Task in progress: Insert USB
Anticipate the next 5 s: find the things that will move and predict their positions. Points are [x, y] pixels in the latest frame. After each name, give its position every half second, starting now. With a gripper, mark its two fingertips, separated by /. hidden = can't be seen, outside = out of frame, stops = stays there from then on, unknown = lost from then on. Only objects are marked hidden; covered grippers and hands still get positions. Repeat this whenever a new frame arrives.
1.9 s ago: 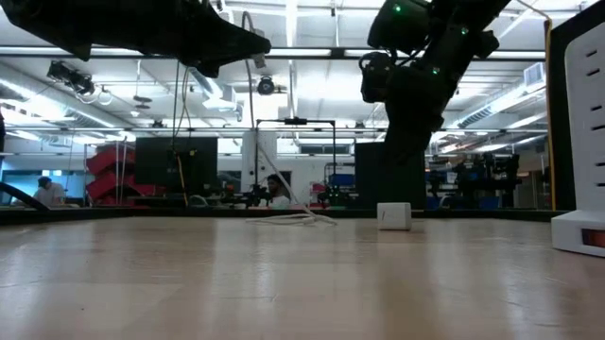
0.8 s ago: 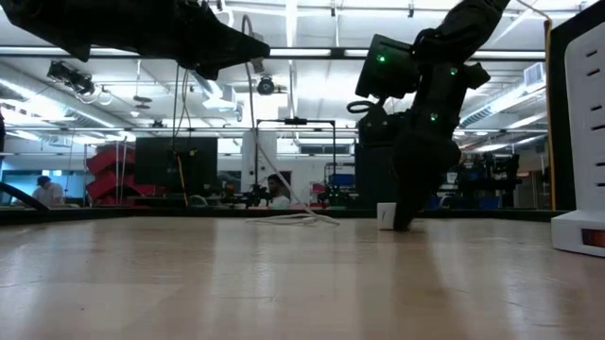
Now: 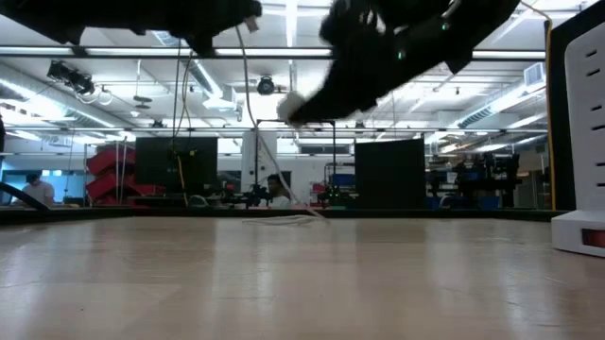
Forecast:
white charger cube: [294, 110] [272, 26] [265, 31] [260, 36] [261, 38] [262, 35] [261, 28] [260, 33] [260, 40] [260, 41] [259, 31]
white USB cable: [273, 164] [233, 165] [239, 162] [244, 159] [244, 160] [245, 159] [248, 156] [245, 159] [244, 163] [249, 165] [248, 161]
robot's left gripper: [261, 8]/[261, 8] outside outside outside [262, 5]/[262, 5] [262, 6]/[262, 5] [262, 6]/[262, 6] [264, 12]/[264, 11] [263, 42]/[263, 42] [265, 36]/[265, 35] [268, 17]/[267, 7]
robot's right gripper: [290, 121]/[289, 124] [262, 32]/[263, 39] [249, 51]/[252, 58] [249, 41]/[251, 49] [249, 41]/[252, 49] [249, 37]/[253, 45] [249, 26]/[254, 38] [249, 18]/[253, 31] [248, 41]/[252, 52] [248, 35]/[252, 46] [248, 17]/[253, 29]

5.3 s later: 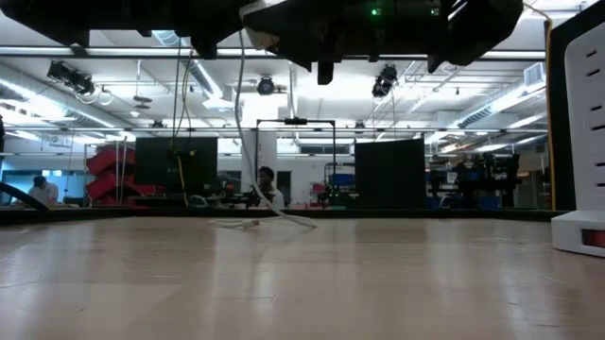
white charger cube: [259, 25] [261, 27] [259, 26] [261, 35] [261, 46] [262, 57] [260, 42] [260, 38] [262, 35] [285, 113] [306, 174]
white USB cable: [248, 158] [250, 159] [249, 158] [251, 161] [249, 167] [246, 173] [250, 165] [257, 163] [268, 158] [263, 188] [297, 210]
robot's left gripper: [268, 19]/[265, 3] [255, 9]/outside [252, 12]/outside [255, 10]/[255, 9] [263, 19]/[263, 19] [246, 53]/[247, 51] [233, 53]/[234, 50] [239, 97]/[236, 95] [264, 152]/[267, 155] [233, 153]/[237, 157] [238, 121]/[241, 122]
robot's right gripper: [248, 24]/[252, 36] [248, 28]/[253, 39] [247, 27]/[250, 38] [247, 33]/[251, 43] [248, 26]/[252, 37] [249, 52]/[252, 61] [249, 45]/[251, 55] [248, 37]/[250, 48] [248, 11]/[247, 24] [284, 131]/[282, 139] [307, 182]/[311, 187]

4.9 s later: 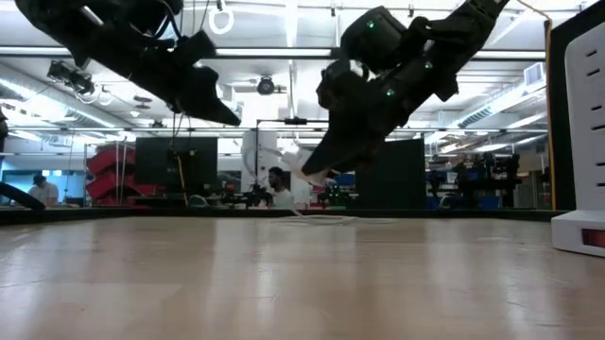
white charger cube: [311, 166] [287, 207] [283, 215] stops
white USB cable: [293, 209] [312, 217] stops
white power strip tower: [588, 142] [588, 142] [588, 142] [588, 142] [590, 142] [593, 143] [596, 144] [581, 141] [545, 144] [550, 145] [542, 147]
robot's left gripper: [235, 123]/[239, 124] [236, 124]/[240, 125] [236, 126]/[239, 127] [233, 130]/[237, 131] [235, 130]/[238, 130] [236, 138]/[239, 138] [241, 146]/[243, 147] stops
robot's right gripper: [305, 173]/[308, 179] [286, 226]/[290, 225] [280, 213]/[285, 212] [318, 130]/[318, 141] [505, 8]/[463, 63] outside/[565, 76] outside outside outside outside/[598, 106] [587, 75]/[528, 93]

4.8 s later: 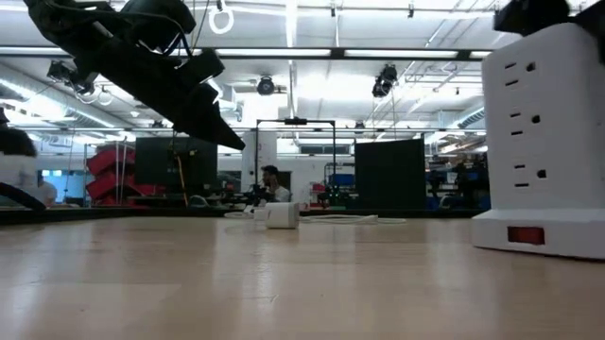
white power strip tower: [547, 145] [534, 149] [538, 149] [538, 149] [538, 149] [536, 149] [527, 150] [523, 151] [522, 151] [490, 152] [436, 153]
robot's left gripper: [241, 146]/[244, 147] [242, 147]/[244, 147] [242, 147]/[244, 147] [242, 147]/[244, 147] [242, 147]/[244, 148] [245, 157]/[247, 158] stops
robot's right gripper: outside/[552, 89] [594, 77]/[539, 97] outside/[555, 102] [536, 59]/[497, 77] [517, 21]/[458, 54] [578, 48]/[498, 77] [538, 73]/[475, 90] [542, 25]/[464, 72] [563, 74]/[477, 107] [517, 97]/[463, 117] [413, 102]/[399, 102]

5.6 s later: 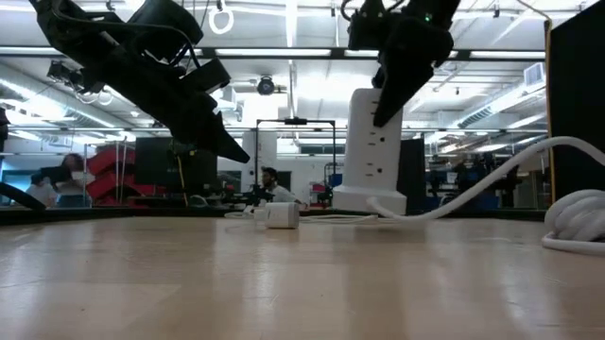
white charger cube: [283, 215] [283, 215] [283, 215] [283, 215] [283, 215] [283, 215] [282, 215] [276, 209] [254, 178] [262, 145] [269, 112]
white USB cable: [316, 218] [316, 218] [316, 218] [316, 218] [316, 218] [316, 218] [316, 218] [310, 217] [287, 211] [289, 201] [292, 191]
white power strip tower: [372, 155] [373, 166] [373, 173] stops
robot's left gripper: [247, 159]/[248, 160] [247, 159]/[249, 159] [247, 159]/[248, 160] [242, 149]/[244, 150] [236, 138]/[237, 138] [238, 135]/[239, 135] [237, 137]/[238, 137] [237, 138]/[238, 138] [237, 95]/[238, 92] [203, 36]/[198, 28] [200, 48]/[194, 41]
robot's right gripper: [376, 125]/[372, 130] [369, 151]/[363, 155] [354, 74]/[350, 91] [304, 132]/[307, 137] [278, 132]/[283, 137] [282, 162]/[286, 165] [282, 217]/[287, 217] [281, 224]/[284, 224] [243, 169]/[246, 172] [243, 77]/[247, 83] [261, 136]/[265, 138]

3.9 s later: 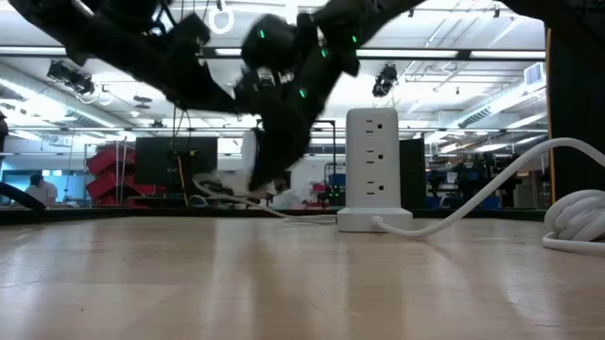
white charger cube: [252, 184] [260, 151] [268, 119] [274, 93] [273, 95] [275, 95] [269, 80] stops
white USB cable: [286, 213] [289, 203] [291, 193] [293, 186] [290, 191] [292, 186] [291, 178] stops
robot's left gripper: [241, 112]/[242, 110] [204, 38]/[200, 30] [200, 43]/[194, 36] [236, 48]/[230, 41] [255, 63]/[246, 52] [258, 38]/[252, 25] [221, 85]/[211, 72] [258, 86]/[253, 74] [271, 77]/[264, 64] [274, 72]/[268, 61] [274, 73]/[269, 61]
robot's right gripper: [253, 190]/[256, 191] [244, 85]/[248, 90] [254, 139]/[258, 141] [269, 99]/[273, 104] [269, 99]/[272, 105] [270, 101]/[275, 106] [264, 86]/[269, 91] [262, 80]/[265, 86] [260, 76]/[263, 82] [264, 85]/[266, 90] [262, 81]/[265, 87]

